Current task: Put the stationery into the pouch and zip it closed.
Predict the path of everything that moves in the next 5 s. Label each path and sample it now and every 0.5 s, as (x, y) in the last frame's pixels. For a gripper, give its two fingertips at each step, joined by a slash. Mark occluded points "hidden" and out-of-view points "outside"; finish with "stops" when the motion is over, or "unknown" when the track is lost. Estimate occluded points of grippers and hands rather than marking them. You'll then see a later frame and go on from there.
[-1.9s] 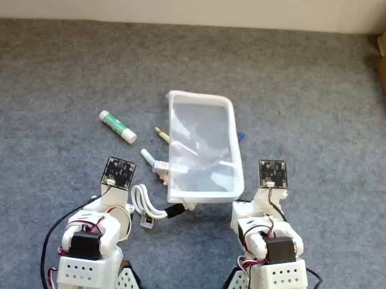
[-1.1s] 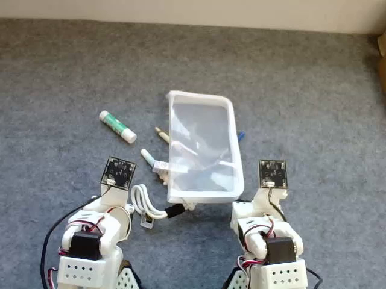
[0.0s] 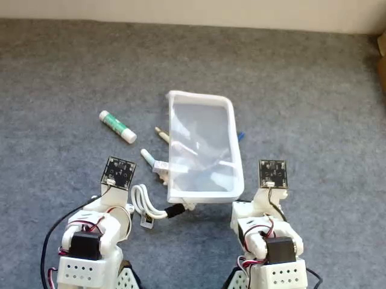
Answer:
translucent white zipper pouch: (203, 148) (203, 148) (203, 148) (201, 145) (203, 146) (204, 148) (206, 143) (208, 138) stops
right gripper: (236, 199)/(267, 196) (236, 199)/(267, 196) (236, 199)/(267, 196) (233, 191)/(267, 191) (225, 188)/(258, 185) (214, 186)/(244, 179) (208, 179)/(236, 174) (208, 170)/(236, 168) (198, 164)/(226, 165) (175, 186)/(201, 189) (174, 192)/(198, 194)

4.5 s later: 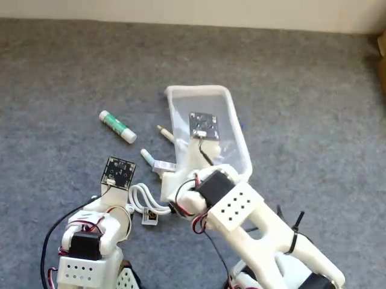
translucent white zipper pouch: (208, 138) (208, 138) (208, 138) (208, 137) (209, 132) (215, 130) (219, 128) (218, 126) (217, 124) (217, 124) (219, 120)
coiled white cable: (154, 202) (154, 203) (154, 204) (155, 204) (155, 203) (182, 217) (197, 222) (197, 222) (195, 219) (195, 219) (194, 211)
right gripper: (175, 186)/(201, 189) (174, 192)/(198, 194) (173, 197)/(195, 200) (175, 199)/(193, 201) (183, 194)/(192, 195) (198, 191)/(205, 190) (207, 190)/(212, 187) (207, 188)/(213, 185) (206, 185)/(211, 182) (206, 185)/(211, 182) (205, 179)/(211, 177)

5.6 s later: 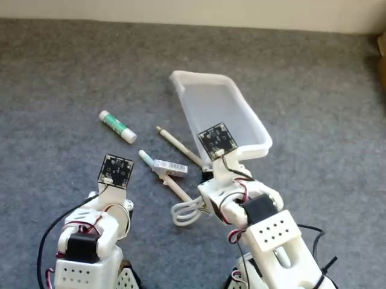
translucent white zipper pouch: (221, 117) (221, 117) (222, 119) (219, 128) (217, 132) (217, 132) (214, 129) (206, 124) (199, 124) (192, 124) (188, 123)
coiled white cable: (194, 205) (193, 200) (192, 200) (189, 211) (191, 220) (191, 220) (190, 221) (191, 221) (197, 216) (203, 211) (211, 203)
left gripper: (119, 190)/(124, 191) (118, 178)/(145, 183) (132, 166)/(177, 178) (146, 148)/(187, 165) (167, 153)/(202, 180) (164, 154)/(199, 177) (164, 154)/(190, 169) (163, 151)/(173, 156) (157, 148)/(161, 150) (150, 149)/(153, 151) (147, 150)/(150, 151)
right gripper: (205, 176)/(211, 173) (206, 174)/(212, 172) (205, 175)/(211, 172) (200, 187)/(206, 183) (198, 196)/(203, 191) (198, 196)/(203, 191) (195, 197)/(201, 192) (194, 195)/(199, 191) (198, 187)/(204, 183) (205, 181)/(212, 179) (218, 174)/(224, 172)

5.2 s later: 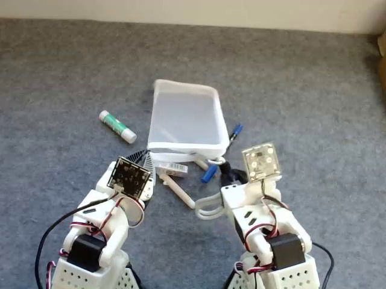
translucent white zipper pouch: (186, 122) (184, 122) (184, 123) (187, 126) (185, 126) (183, 127) (183, 127) (182, 129) (182, 129) (182, 129) (186, 131)
coiled white cable: (215, 199) (225, 189) (220, 193) (212, 203) (212, 209) (213, 215) (213, 220) (212, 222) (212, 222) (209, 221) (207, 216)
left gripper: (147, 149)/(150, 151) (145, 149)/(148, 151) (144, 149)/(149, 151) (143, 149)/(159, 155) (145, 147)/(162, 156) (146, 148)/(159, 156) (144, 148)/(153, 155) (140, 148)/(147, 154) (140, 148)/(147, 154) (140, 148)/(147, 154) (141, 148)/(150, 156)
right gripper: (224, 170)/(230, 168) (240, 162)/(247, 161) (234, 165)/(241, 163) (218, 174)/(227, 169) (216, 178)/(225, 172) (217, 177)/(224, 173) (211, 177)/(226, 168) (200, 178)/(229, 159) (202, 185)/(232, 170) (202, 182)/(224, 171) (204, 179)/(217, 172)

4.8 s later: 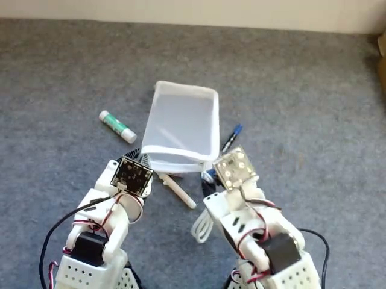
translucent white zipper pouch: (183, 128) (191, 135) (192, 136) (188, 139) (182, 144) (163, 144) (135, 139) (124, 142) (118, 145) (111, 149) (113, 149)
coiled white cable: (206, 217) (207, 216) (206, 213) (207, 215) (226, 205) (210, 194) (169, 184) (160, 179) (158, 174) (157, 170) (157, 170)
green and white glue stick: (118, 127) (118, 127) (118, 127) (118, 127) (118, 127) hidden hidden hidden hidden (122, 122) (124, 120)
left gripper: (140, 148)/(147, 154) (142, 149)/(155, 159) (142, 147)/(158, 160) (141, 146)/(152, 160) (136, 147)/(146, 162) (117, 145)/(127, 159) (89, 141)/(100, 152) (80, 143)/(91, 152) (76, 148)/(86, 154) (72, 153)/(82, 156) (72, 154)/(82, 157)
right gripper: (202, 177)/(217, 170) (206, 181)/(217, 176) (208, 177)/(219, 172) (208, 178)/(219, 173) (215, 178)/(244, 165) (219, 178)/(256, 162) (220, 178)/(256, 165) (221, 166)/(254, 159) (221, 151)/(251, 150) (222, 137)/(248, 141) (225, 131)/(247, 140)

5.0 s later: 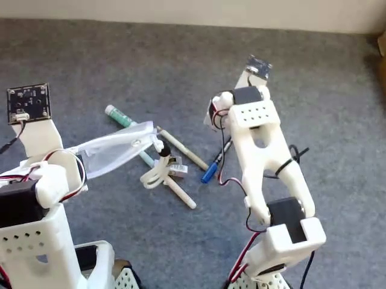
blue and black marker: (222, 154) (222, 154) (222, 154) (222, 154) (222, 154) (222, 154) (223, 149) (223, 147) (225, 145) (225, 147) (221, 153)
right gripper: (225, 131)/(247, 140) (224, 134)/(245, 141) (229, 129)/(247, 141) (232, 129)/(244, 138) (234, 130)/(242, 137) (234, 131)/(241, 136) (235, 125)/(242, 129) (236, 122)/(242, 126) (239, 119)/(246, 123) (240, 117)/(246, 122) (236, 119)/(243, 123)

